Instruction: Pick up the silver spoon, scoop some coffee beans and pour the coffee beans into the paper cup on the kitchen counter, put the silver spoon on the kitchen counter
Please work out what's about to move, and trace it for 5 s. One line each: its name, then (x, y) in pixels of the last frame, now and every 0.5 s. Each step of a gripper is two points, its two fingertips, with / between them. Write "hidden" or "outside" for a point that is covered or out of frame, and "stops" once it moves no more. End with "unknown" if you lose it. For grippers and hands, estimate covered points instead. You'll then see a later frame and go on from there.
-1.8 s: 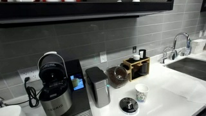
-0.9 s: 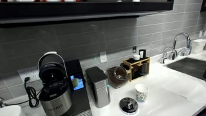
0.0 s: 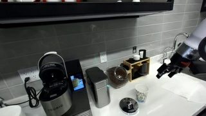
gripper: (168, 76)/(158, 77) (168, 76)/(158, 77) (160, 71)/(151, 72) (136, 69)/(129, 69) (132, 71)/(126, 70) (132, 71)/(125, 70) (132, 78)/(125, 74) (130, 79)/(123, 74) (128, 81)/(121, 75) (128, 82)/(122, 77) (127, 81)/(122, 77)

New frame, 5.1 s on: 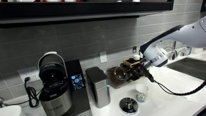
gripper: (127, 81)/(122, 77) (126, 81)/(123, 78) (125, 79)/(124, 79) (124, 78)/(124, 77) (124, 77)/(124, 77) (126, 77)/(126, 77) (127, 75)/(127, 75) (125, 76)/(125, 76) (123, 77)/(122, 77) (122, 75)/(122, 75) (123, 74)/(123, 74)

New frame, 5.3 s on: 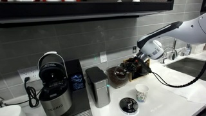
silver spoon: (121, 75) (123, 74) (127, 75) (133, 77) (139, 79) (144, 82) (147, 85) stops
gripper: (124, 74)/(123, 74) (126, 75)/(126, 75) (132, 75)/(131, 75) (139, 78)/(139, 77) (146, 81)/(145, 81) (151, 84)/(151, 83) (155, 86)/(154, 86) (154, 87)/(154, 87) (155, 88)/(155, 87) (154, 86)/(154, 86) (153, 86)/(153, 86)

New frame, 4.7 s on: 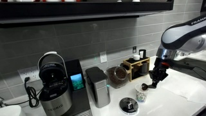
silver spoon: (148, 86) (146, 86) (149, 84) (149, 83) (148, 82) (147, 82) (146, 82) (146, 82) (145, 81) (145, 80) (143, 78)
gripper: (154, 86)/(154, 86) (152, 85)/(151, 85) (154, 83)/(154, 83) (155, 81)/(154, 81) (154, 80)/(154, 81) (152, 79)/(152, 80) (152, 79)/(152, 80) (151, 79)/(151, 80) (151, 79)/(151, 79) (151, 78)/(151, 78) (149, 76)/(149, 77)

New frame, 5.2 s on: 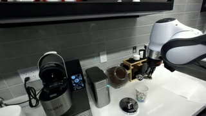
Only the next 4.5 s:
silver spoon: (143, 77) (146, 77) (149, 79) (151, 82) (153, 88) (152, 93) (152, 94) (153, 95) stops
gripper: (149, 77)/(149, 77) (152, 78)/(152, 78) (152, 78)/(152, 78) (158, 84)/(157, 84) (158, 90)/(157, 90) (158, 96)/(157, 96) (157, 96)/(156, 96) (160, 100)/(157, 98) (162, 95)/(154, 90) (163, 85)/(154, 81)

